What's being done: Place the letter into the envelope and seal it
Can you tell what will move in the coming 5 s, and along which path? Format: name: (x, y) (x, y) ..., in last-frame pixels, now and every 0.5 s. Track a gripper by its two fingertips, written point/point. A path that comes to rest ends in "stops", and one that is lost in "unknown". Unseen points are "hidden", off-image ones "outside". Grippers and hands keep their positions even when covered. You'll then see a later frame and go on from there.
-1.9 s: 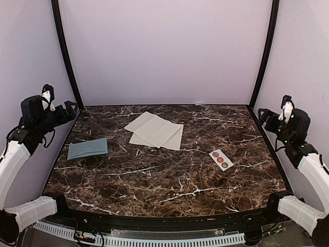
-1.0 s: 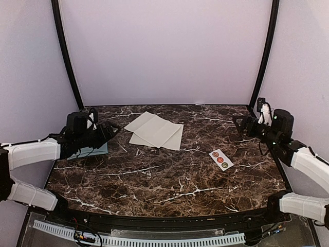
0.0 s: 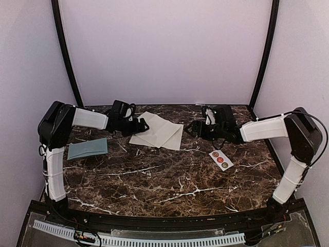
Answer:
cream letter with ornate border: (153, 129) (153, 135) (150, 142) (147, 146) (145, 149) (145, 149) (146, 148) (148, 147) (153, 139) (169, 106) (181, 107)
plain creased paper sheet: (157, 135) (157, 140) (156, 146) (155, 149) stops
robot's left gripper: (135, 132)/(149, 128) (137, 137)/(149, 134) (136, 163)/(149, 162) (121, 135)/(135, 131) (123, 150)/(134, 147) (125, 155)/(134, 153) (126, 155)/(134, 153) (128, 155)/(135, 153) (122, 142)/(133, 141) (120, 112)/(128, 110) (140, 117)/(145, 115)
robot's right gripper: (185, 129)/(197, 133) (185, 131)/(198, 134) (188, 133)/(201, 136) (178, 131)/(189, 134) (168, 134)/(177, 137) (164, 140)/(171, 142) (162, 140)/(167, 142) (161, 139)/(163, 140) (164, 127)/(164, 127) (177, 101)/(177, 101) (182, 103)/(182, 103)

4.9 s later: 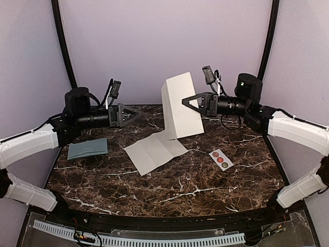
cream letter with ornate border: (181, 107) (176, 109) (170, 111) (166, 112) (167, 111) (167, 110) (167, 109) (167, 111) (168, 111) (166, 110) (165, 109)
robot's left gripper: (138, 115)/(142, 114) (148, 114)/(152, 113) (152, 111)/(156, 109) (155, 108)/(156, 106) (155, 107)/(155, 106) (154, 106)/(154, 106) (149, 104)/(150, 104) (150, 108)/(150, 108) (148, 107)/(148, 107) (149, 110)/(150, 109) (151, 115)/(152, 115)
robot's right gripper: (182, 102)/(182, 102) (179, 104)/(179, 104) (164, 107)/(164, 107) (161, 109)/(161, 108) (161, 106)/(161, 106) (161, 110)/(164, 108) (185, 92)/(196, 90) (182, 108)/(192, 107) (183, 106)/(183, 106) (182, 104)/(182, 104) (182, 103)/(182, 103)

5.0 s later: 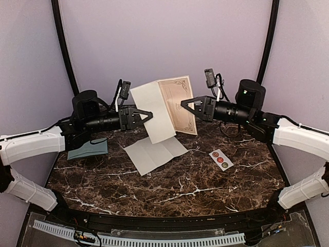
cream letter with ornate border: (165, 109) (165, 108) (164, 114) (162, 117) (158, 117) (154, 120) (153, 121) (154, 121) (156, 119) (156, 122) (152, 120)
robot's left gripper: (151, 115)/(152, 115) (151, 115)/(151, 115) (150, 122)/(150, 122) (148, 124)/(148, 124) (149, 122)/(149, 122) (149, 123)/(149, 123) (150, 125)/(149, 125) (150, 126)/(150, 127) (140, 112)/(137, 120) (147, 117)/(148, 122) (147, 114)/(147, 114)
robot's right gripper: (182, 103)/(182, 103) (180, 105)/(184, 105) (200, 89)/(209, 90) (194, 104)/(203, 104) (173, 123)/(177, 115) (168, 126)/(169, 120) (162, 123)/(163, 119) (159, 119)/(159, 119) (162, 115)/(162, 115) (162, 119)/(162, 119) (159, 123)/(161, 119)

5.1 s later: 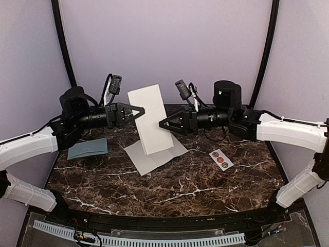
cream letter with ornate border: (151, 119) (146, 114) (143, 114) (141, 127) (144, 138) (155, 133) (177, 124) (182, 128) (181, 128) (183, 128) (195, 121)
light blue envelope: (88, 148) (88, 148) (88, 148) (88, 148) (88, 148) (88, 148) (88, 148) (88, 148) (88, 148) (88, 145) (86, 125)
robot's left gripper: (143, 110)/(143, 110) (138, 104)/(138, 104) (134, 105)/(134, 105) (134, 118)/(134, 118) (139, 131)/(139, 131) (140, 128)/(140, 129) (104, 147)/(114, 135) (81, 165)/(86, 149) (81, 163)/(85, 154) (84, 159)/(85, 158) (84, 123)/(85, 123)
robot's right gripper: (160, 125)/(161, 122) (161, 134)/(161, 133) (162, 135)/(162, 135) (163, 124)/(166, 119) (151, 124)/(153, 121) (159, 119)/(159, 119) (185, 114)/(185, 114) (189, 116)/(189, 116) (188, 116)/(188, 116) (187, 118)/(187, 118) (203, 110)/(203, 110)

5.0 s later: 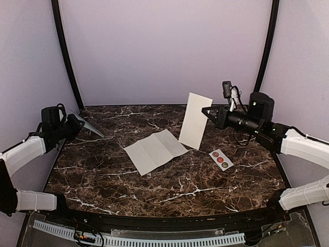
cream letter with ornate border: (195, 121) (208, 117) (209, 118) (200, 128) (190, 138) (179, 147) (173, 155) (167, 162) (156, 175) (151, 179) (149, 184)
light blue envelope: (86, 125) (155, 123) (168, 170) (169, 182) (168, 186) stops
robot's left gripper: (84, 123)/(85, 123) (141, 122)/(141, 122) (157, 166)/(157, 166) (150, 177)/(154, 177) (142, 141)/(152, 144) (162, 143)/(165, 145) (167, 143)/(167, 143) (163, 152)/(163, 152) (152, 170)/(152, 170) (145, 175)/(146, 174) (143, 180)/(143, 180)
robot's right gripper: (203, 110)/(203, 110) (216, 105)/(216, 105) (217, 106)/(217, 106) (206, 115)/(206, 115) (197, 124)/(197, 124) (184, 130)/(184, 130) (183, 130)/(183, 130) (184, 130)/(190, 129) (186, 157)/(196, 158) (184, 164)/(195, 166) (180, 173)/(191, 175)

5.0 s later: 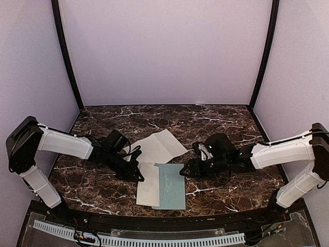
cream letter with ornate border: (149, 184) (150, 184) (150, 184) (151, 185) (152, 185) (155, 185) (158, 185) (161, 186) (157, 182) stops
light blue envelope: (168, 186) (168, 186) (168, 186) (166, 186) (165, 186) (163, 186) (161, 187) (160, 187) (155, 183) stops
robot's left gripper: (143, 180)/(143, 180) (143, 180)/(144, 180) (144, 180)/(145, 180) (145, 181)/(145, 180) (146, 181)/(146, 181) (148, 180)/(148, 180) (150, 183)/(151, 183) (155, 182)/(156, 182) (146, 174)/(155, 173) (143, 175)/(152, 175) (143, 177)/(150, 177)
robot's right gripper: (180, 173)/(191, 175) (179, 176)/(188, 178) (180, 181)/(187, 183) (178, 181)/(184, 183) (177, 181)/(183, 183) (176, 182)/(182, 184) (175, 183)/(181, 184) (173, 182)/(179, 183) (178, 176)/(185, 177) (175, 180)/(182, 182) (172, 184)/(179, 186)

